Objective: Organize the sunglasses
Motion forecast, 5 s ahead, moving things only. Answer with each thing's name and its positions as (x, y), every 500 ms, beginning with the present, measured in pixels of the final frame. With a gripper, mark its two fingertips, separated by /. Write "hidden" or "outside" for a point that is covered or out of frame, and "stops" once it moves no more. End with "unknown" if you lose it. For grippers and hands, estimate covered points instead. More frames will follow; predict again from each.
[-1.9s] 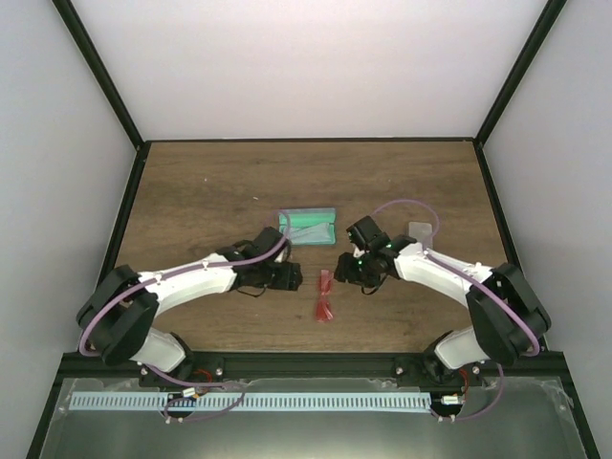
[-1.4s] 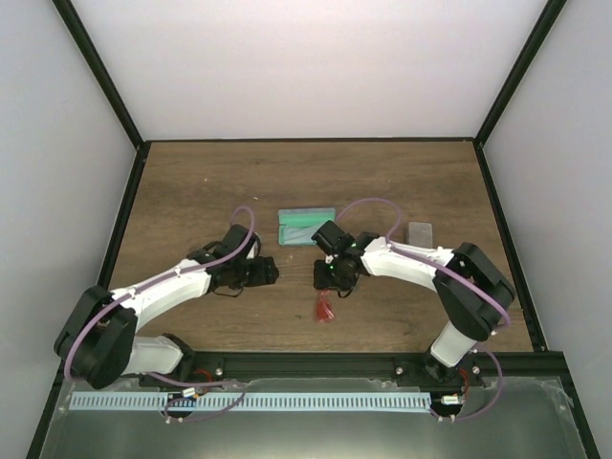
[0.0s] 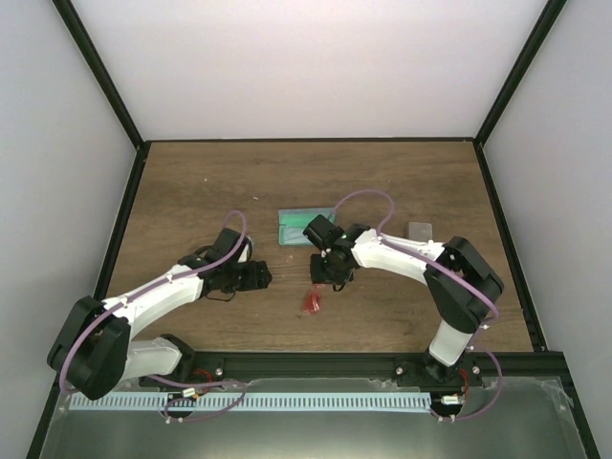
red sunglasses: (318, 290) (317, 290) (317, 290) (317, 289) (321, 285) (329, 276) (339, 275) (344, 278) (347, 266) (340, 245) (330, 238)
blue glasses case with green lining: (307, 227) (307, 227) (307, 227) (307, 227) (307, 227) (307, 227) (308, 227) (315, 228) (320, 230) stops
left gripper: (271, 280)/(271, 273) (269, 282)/(269, 275) (268, 283)/(268, 277) (268, 284)/(268, 278) (269, 273)/(269, 266) (271, 240)/(271, 233) (275, 213)/(275, 205) (285, 215)/(285, 208) (289, 228)/(288, 221) (281, 241)/(280, 234) (278, 245)/(277, 239)
right gripper: (314, 284)/(323, 283) (311, 288)/(322, 287) (309, 292)/(321, 292) (309, 294)/(321, 293) (313, 290)/(323, 289) (322, 281)/(331, 280) (332, 279)/(341, 279) (337, 282)/(346, 282) (338, 269)/(347, 270) (330, 247)/(338, 250) (321, 239)/(328, 243)

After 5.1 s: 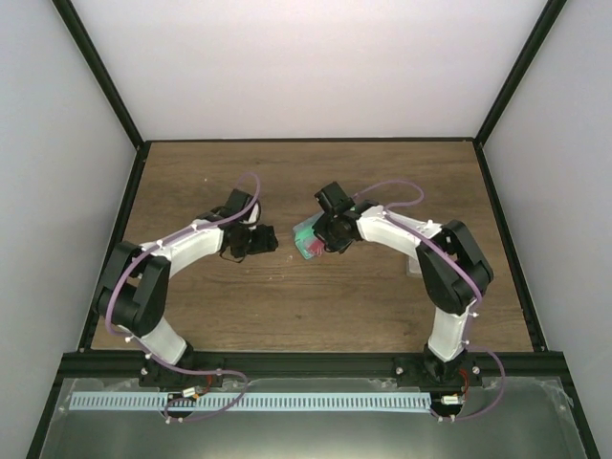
right gripper: (319, 238)/(326, 243) (317, 238)/(322, 244) (315, 237)/(323, 246) (312, 235)/(322, 248) (301, 243)/(307, 246) (300, 251)/(305, 253) (305, 248)/(309, 250) (305, 235)/(309, 237) (295, 206)/(299, 210) (297, 210)/(301, 213) (302, 218)/(306, 221)

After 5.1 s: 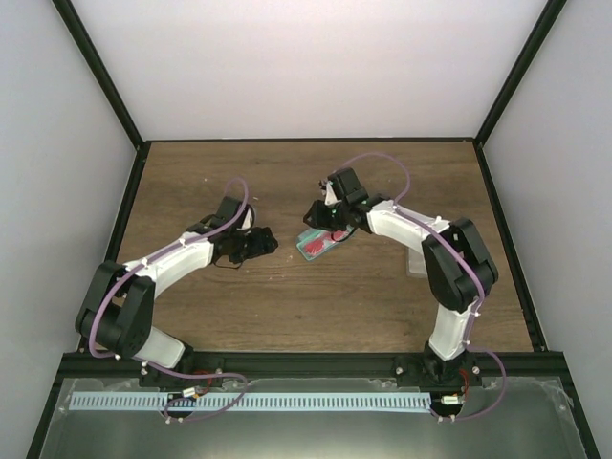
blue glasses case with green lining: (325, 237) (326, 238) (326, 238) (326, 238) (326, 238) (326, 238) (326, 238) (328, 239) (338, 241) stops
grey glasses case: (420, 250) (420, 250) (420, 250) (420, 250) (420, 250) (417, 250) (415, 250) (408, 250) (380, 250) (362, 248) (361, 248)
left gripper: (277, 248)/(276, 241) (277, 248)/(276, 242) (306, 234)/(306, 224) (328, 237)/(332, 224) (338, 252)/(348, 238) (335, 251)/(345, 236) (333, 250)/(342, 235) (333, 249)/(341, 233) (345, 245)/(346, 233) (342, 256)/(342, 244) (337, 248)/(337, 236)
right gripper: (303, 219)/(307, 223) (311, 236)/(315, 239) (341, 211)/(342, 218) (372, 207)/(370, 219) (397, 225)/(391, 242) (399, 228)/(393, 245) (402, 230)/(396, 248) (399, 233)/(393, 250) (372, 235)/(367, 252) (355, 232)/(349, 248) (353, 228)/(347, 245)

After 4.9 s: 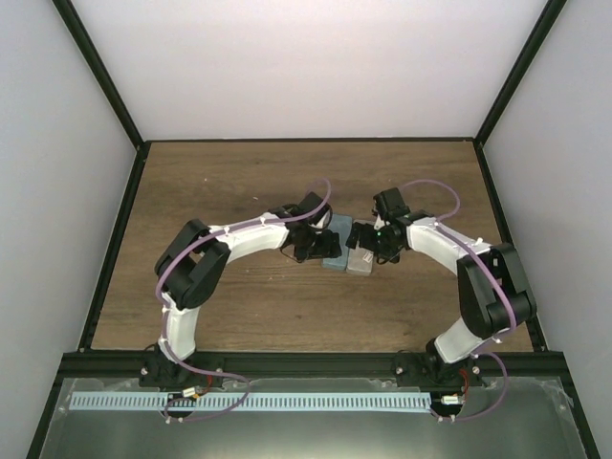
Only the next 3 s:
left gripper: (339, 254)/(339, 242) (319, 211)/(319, 198) (272, 199)/(271, 185) (251, 213)/(251, 196) (249, 214)/(246, 197) (246, 210)/(242, 191) (244, 210)/(240, 191)
right gripper: (352, 229)/(346, 247) (359, 215)/(355, 232) (366, 206)/(364, 224) (376, 201)/(373, 220) (399, 216)/(395, 234) (405, 211)/(398, 232) (407, 212)/(399, 236)

